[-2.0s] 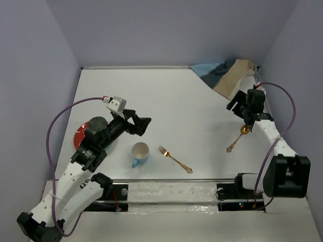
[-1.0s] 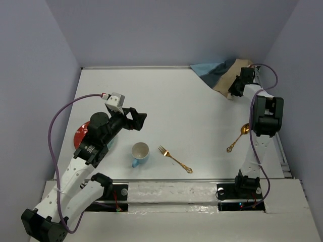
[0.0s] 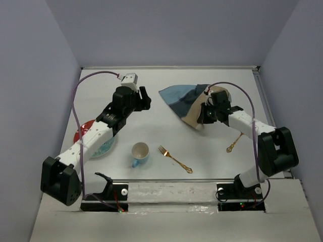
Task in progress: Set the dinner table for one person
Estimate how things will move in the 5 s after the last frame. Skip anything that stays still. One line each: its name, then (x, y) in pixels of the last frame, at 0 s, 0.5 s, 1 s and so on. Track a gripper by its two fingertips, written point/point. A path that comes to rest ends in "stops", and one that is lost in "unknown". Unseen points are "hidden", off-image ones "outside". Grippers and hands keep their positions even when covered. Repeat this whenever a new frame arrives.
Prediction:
striped cloth placemat: (195, 103) (194, 107) (194, 107) (194, 107) (188, 106) (181, 105) (175, 103) (175, 112) (175, 118) (176, 119) (175, 110)
robot's left gripper: (139, 100)/(150, 99) (156, 99)/(162, 98) (158, 99)/(166, 96) (157, 99)/(163, 97) (162, 97)/(162, 97) (146, 88)/(146, 88) (134, 91)/(134, 91) (132, 103)/(132, 103) (133, 105)/(133, 105) (132, 104)/(132, 104) (133, 100)/(133, 100)
robot's right gripper: (197, 121)/(197, 121) (198, 122)/(198, 122) (197, 123)/(197, 123) (197, 123)/(197, 123) (197, 122)/(197, 122) (200, 119)/(200, 119) (181, 105)/(193, 102) (198, 124)/(206, 124) (206, 145)/(215, 148) (209, 150)/(211, 150) (212, 121)/(212, 121)

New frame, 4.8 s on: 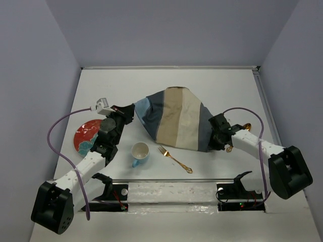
striped cloth placemat: (176, 119) (175, 100) (174, 93) (174, 56) (172, 88) (171, 105) (172, 108) (173, 111) stops
robot's left gripper: (133, 104)/(133, 104) (124, 65)/(124, 65) (109, 46)/(109, 46) (108, 26)/(108, 26) (120, 94)/(120, 94) (119, 120)/(119, 120) (118, 128)/(118, 128) (118, 129)/(120, 127) (118, 119)/(125, 115) (110, 98)/(121, 97) (99, 99)/(114, 98)
robot's right gripper: (210, 148)/(210, 148) (229, 70)/(229, 70) (243, 53)/(243, 53) (242, 32)/(242, 32) (217, 104)/(217, 104) (214, 131)/(214, 131) (221, 130)/(221, 130) (220, 134)/(223, 136) (220, 118)/(223, 120) (189, 101)/(189, 101) (120, 113)/(124, 112)

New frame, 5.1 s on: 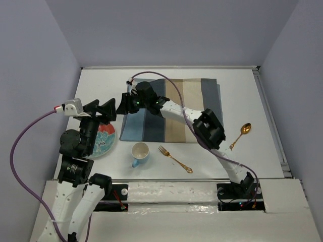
red and teal plate: (95, 138) (95, 138) (95, 138) (95, 138) (102, 126) (130, 99) (158, 100) (166, 106) (167, 109) stops
robot's right gripper: (116, 113)/(121, 112) (110, 126)/(115, 125) (110, 131)/(112, 131) (110, 132)/(110, 132) (114, 120)/(114, 120) (141, 94)/(141, 94) (179, 101)/(179, 101) (182, 106)/(182, 106) (182, 107)/(184, 110) (185, 98)/(192, 101) (149, 140)/(157, 135)

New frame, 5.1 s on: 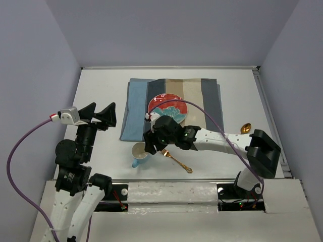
light blue mug: (140, 153) (141, 153) (151, 121) (188, 89) (207, 80) (207, 84) stops
gold fork: (175, 159) (175, 159) (175, 159) (175, 159) (175, 159) (175, 159) (175, 159) (175, 159) (173, 156) (154, 134) (140, 110)
robot's left gripper: (95, 102)/(113, 102) (95, 102)/(113, 102) (94, 103)/(112, 104) (103, 105)/(120, 110) (104, 106)/(122, 111) (105, 105)/(122, 111) (106, 105)/(123, 110) (105, 105)/(122, 110) (103, 105)/(121, 109) stops
robot's right gripper: (146, 149)/(153, 143) (144, 145)/(147, 143) (146, 127)/(146, 127) (202, 80)/(202, 80) (215, 79)/(216, 79) (216, 83)/(216, 83) (212, 75)/(219, 77) (167, 143)/(173, 140) (172, 162)/(176, 159) (164, 149)/(164, 149) (139, 109)/(139, 109)

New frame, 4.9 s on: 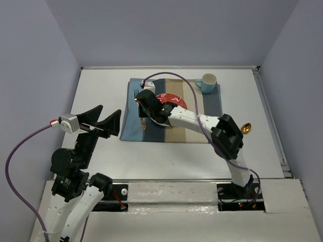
gold spoon: (239, 137) (239, 137) (239, 137) (239, 137) (239, 137) (239, 137) (239, 137) (239, 137) (238, 134) (229, 115) (197, 107)
robot's left gripper: (102, 105)/(119, 109) (102, 105)/(119, 109) (103, 105)/(121, 108) (103, 105)/(121, 109) (102, 107)/(119, 112) (100, 112)/(117, 120) (97, 115)/(112, 124) (92, 116)/(107, 125) (90, 116)/(106, 125) (89, 116)/(104, 124) (97, 110)/(114, 115)
robot's right gripper: (140, 110)/(140, 110) (138, 111)/(138, 111) (141, 110)/(141, 110) (136, 110)/(142, 111) (169, 101)/(176, 102) (236, 132)/(241, 137) (236, 135)/(240, 139) (236, 134)/(240, 137) (239, 134)/(239, 134) (231, 112)/(231, 112) (197, 105)/(197, 105)

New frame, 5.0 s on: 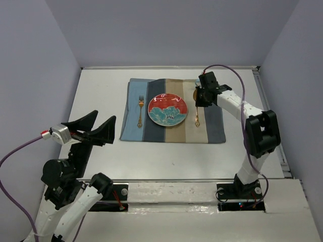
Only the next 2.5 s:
robot's left gripper: (97, 110)/(114, 115) (100, 108)/(118, 112) (101, 108)/(119, 112) (101, 107)/(118, 111) (100, 106)/(118, 107) (103, 105)/(122, 104)
robot's right gripper: (197, 105)/(197, 105) (195, 107)/(195, 107) (195, 107)/(195, 107) (195, 105)/(198, 105) (201, 99)/(204, 99) (217, 104)/(232, 104)

